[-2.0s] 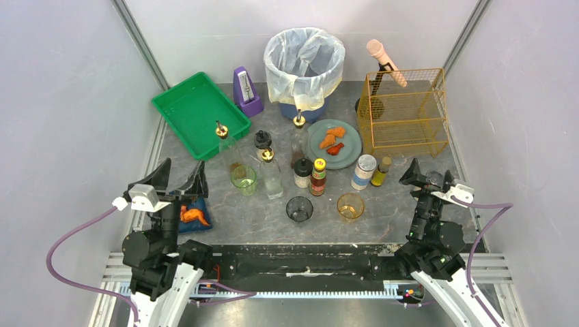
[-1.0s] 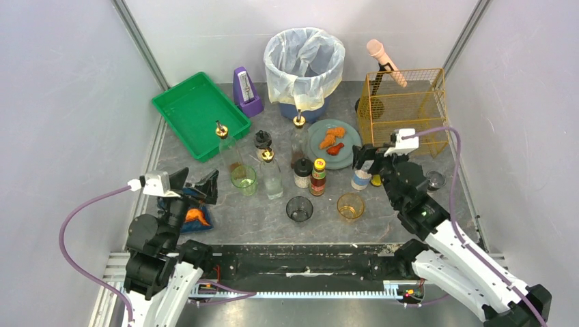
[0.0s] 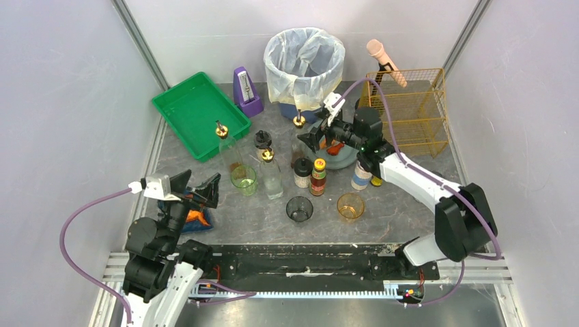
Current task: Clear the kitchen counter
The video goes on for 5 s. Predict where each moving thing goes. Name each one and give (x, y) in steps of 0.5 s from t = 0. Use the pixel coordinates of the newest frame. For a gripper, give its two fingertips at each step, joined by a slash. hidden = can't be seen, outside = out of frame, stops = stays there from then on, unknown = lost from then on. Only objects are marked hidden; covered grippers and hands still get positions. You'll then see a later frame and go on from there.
gold-spout glass bottle with dark liquid: (299, 145) (299, 145) (299, 144) (301, 136) (313, 109) (338, 73) (358, 71) (379, 70) (383, 79) (380, 93) (384, 93)
robot's right gripper: (299, 136)/(314, 115) (294, 141)/(305, 120) (294, 146)/(301, 128) (297, 143)/(301, 130) (302, 106)/(311, 94) (342, 57)/(358, 49) (378, 40)/(396, 36) (385, 52)/(402, 49) (375, 84)/(390, 82) (373, 88)/(388, 86) (374, 83)/(399, 78)

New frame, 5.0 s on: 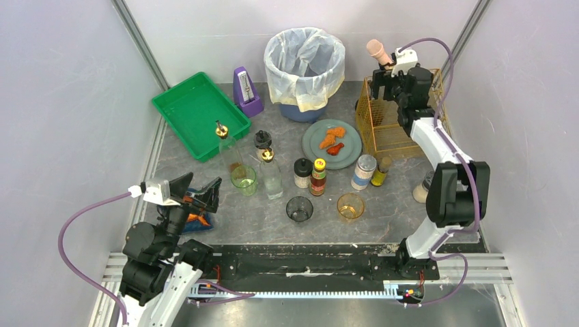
gold-spout glass bottle with clear liquid: (271, 176) (271, 176) (271, 176) (271, 176) (271, 176) (271, 176) (271, 176) (271, 176) (277, 165) (304, 116) (364, 73)
robot's left gripper: (193, 172)/(219, 176) (193, 172)/(219, 176) (193, 172)/(219, 176) (190, 172)/(217, 175) (190, 172)/(216, 175) (190, 172)/(216, 175) (190, 172)/(216, 175) (190, 172)/(216, 175) (191, 171)/(217, 174) (198, 164)/(224, 166) (204, 160)/(229, 163)
robot's right gripper: (373, 83)/(398, 79) (372, 88)/(400, 83) (315, 147)/(334, 128) (283, 175)/(304, 156) (266, 179)/(291, 164) (253, 173)/(279, 159) (256, 173)/(279, 162) (260, 170)/(275, 163) (259, 165)/(275, 155) (272, 105)/(290, 95) (356, 63)/(376, 57)

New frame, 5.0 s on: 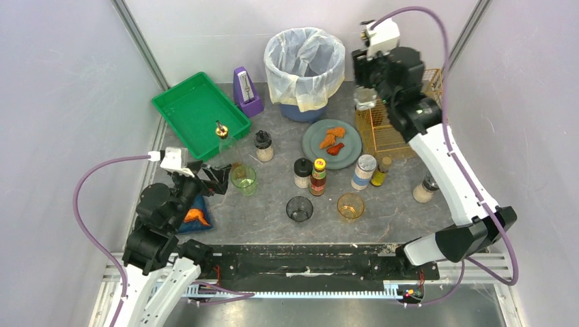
gold-spout glass bottle with clear liquid: (365, 72) (435, 59) (420, 61) (410, 79) (402, 96) stops
robot's left gripper: (204, 160)/(230, 163) (211, 161)/(236, 165) (208, 161)/(233, 164) (207, 161)/(233, 163) (206, 160)/(232, 162) (203, 161)/(229, 162) (200, 162)/(226, 164) (197, 163)/(223, 164) (200, 165)/(226, 162) (216, 162)/(241, 157) (218, 160)/(242, 154)
robot's right gripper: (357, 63)/(377, 56) (430, 46)/(451, 43) (414, 50)/(432, 47) (401, 74)/(416, 71) (398, 88)/(412, 84) (400, 88)/(424, 82) (412, 78)/(444, 77) (361, 98)/(389, 93) (330, 136)/(354, 126) (332, 145)/(356, 135) (332, 145)/(356, 134)

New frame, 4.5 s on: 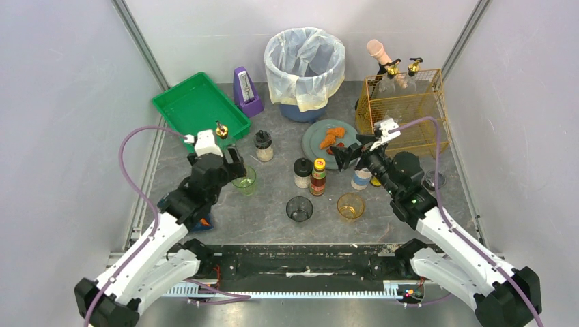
gold-spout glass bottle with amber liquid: (231, 154) (231, 154) (231, 154) (231, 154) (232, 148) (258, 130) (276, 148) (274, 174) (272, 179) (271, 185) (272, 184)
robot's left gripper: (215, 163)/(240, 158) (218, 161)/(242, 155) (218, 156)/(242, 150) (218, 149)/(238, 145) (223, 142)/(240, 141) (253, 116)/(269, 123) (280, 137)/(289, 151) (278, 163)/(283, 180) (278, 172)/(281, 189) stops
robot's right gripper: (332, 145)/(355, 135) (332, 145)/(356, 134) (331, 147)/(354, 136) (330, 148)/(353, 136) (327, 150)/(350, 138) (323, 156)/(343, 139) (311, 160)/(323, 133) (285, 175)/(286, 142) (269, 183)/(267, 152) (266, 177)/(265, 154) (264, 169)/(263, 151)

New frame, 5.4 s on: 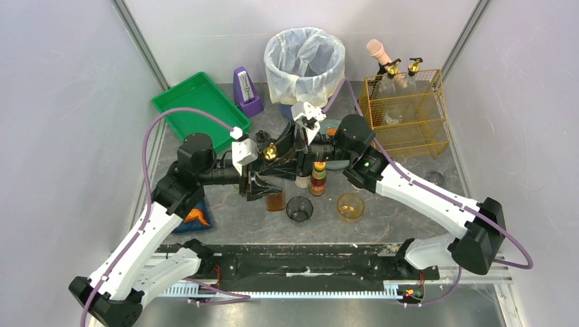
gold-spout glass bottle with amber liquid: (273, 182) (274, 183) (284, 169) (330, 120) (394, 82) (430, 68) (440, 59) (434, 67) (425, 88) (420, 95) (420, 95)
robot's left gripper: (280, 170)/(282, 189) (280, 170)/(282, 189) (271, 160)/(277, 186) (236, 147)/(257, 167) (197, 155)/(226, 157) (187, 158)/(217, 156) stops
robot's right gripper: (260, 171)/(258, 157) (259, 168)/(259, 158) (267, 155)/(268, 146) (311, 88)/(317, 80) (385, 49)/(395, 45) (448, 36)/(460, 35) (450, 26)/(460, 25) (441, 37)/(450, 34) (425, 71)/(433, 69) (424, 72)/(446, 69) (434, 73)/(466, 73)

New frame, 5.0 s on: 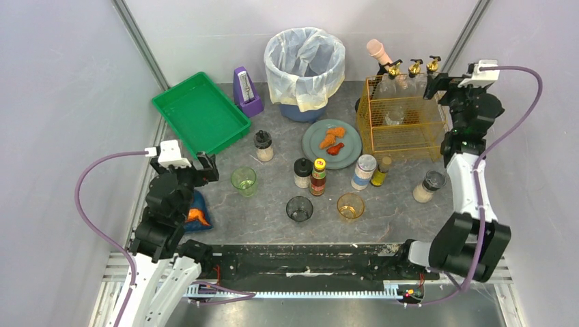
red sauce bottle with yellow cap: (318, 178) (318, 178) (318, 178) (318, 178) (318, 178) (320, 175) (341, 160) (396, 127) (434, 104) (436, 100) (431, 119)
robot's right gripper: (430, 75)/(462, 75) (354, 111)/(380, 107) (318, 167)/(340, 154) (314, 179)/(330, 167) (312, 175)/(324, 167) (315, 175)/(323, 169) (328, 147)/(338, 141) (397, 111)/(410, 112) (440, 92)/(453, 96) (441, 86)/(454, 90) (432, 109)/(443, 112)

